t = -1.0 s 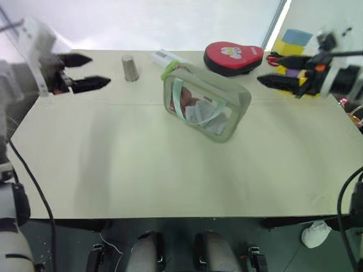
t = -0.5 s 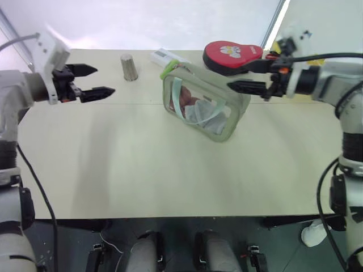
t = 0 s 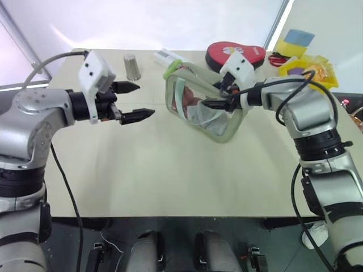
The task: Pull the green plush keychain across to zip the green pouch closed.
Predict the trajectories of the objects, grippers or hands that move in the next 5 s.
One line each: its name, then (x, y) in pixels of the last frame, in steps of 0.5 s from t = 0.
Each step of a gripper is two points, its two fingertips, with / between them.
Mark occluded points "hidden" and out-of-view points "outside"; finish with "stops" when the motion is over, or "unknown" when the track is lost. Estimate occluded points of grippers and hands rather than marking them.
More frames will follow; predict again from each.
green pouch: (208, 102) (197, 100) (182, 116) (179, 120) (178, 121) (176, 120) stops
green plush keychain: (172, 69) (162, 66) (136, 97) (131, 103) (130, 105) (130, 105) (137, 103) (152, 101) (166, 100) stops
left gripper: (141, 87)/(155, 111) (128, 84)/(145, 107) (113, 90)/(130, 112) (100, 89)/(119, 107) (114, 90)/(129, 107) (125, 98)/(131, 106) (127, 103)/(129, 109) (127, 106)/(133, 117) (127, 109)/(136, 125) (130, 110)/(134, 113) (132, 111)/(136, 114)
right gripper: (212, 85)/(200, 102) (201, 88)/(197, 94) (191, 104)/(189, 120) (211, 111)/(207, 128) (213, 115)/(209, 124) (211, 115)/(207, 122) (210, 115)/(206, 121) (208, 114)/(204, 120) (206, 113)/(202, 120) (201, 109)/(198, 120) (166, 97)/(163, 116)

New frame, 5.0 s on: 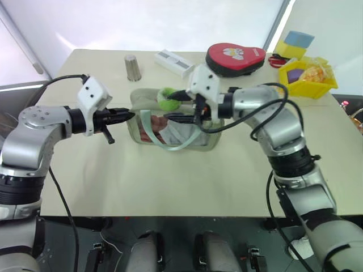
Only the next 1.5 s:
green pouch: (175, 118) (176, 119) (180, 116) (183, 119)
green plush keychain: (169, 99) (171, 94) (255, 85) hidden
left gripper: (132, 111)/(136, 114) (133, 110)/(136, 114) (136, 110)/(140, 114) (140, 112)/(143, 115)
right gripper: (166, 97)/(163, 116) (170, 92)/(167, 99) (253, 84)/(255, 88) (226, 134)/(224, 139)

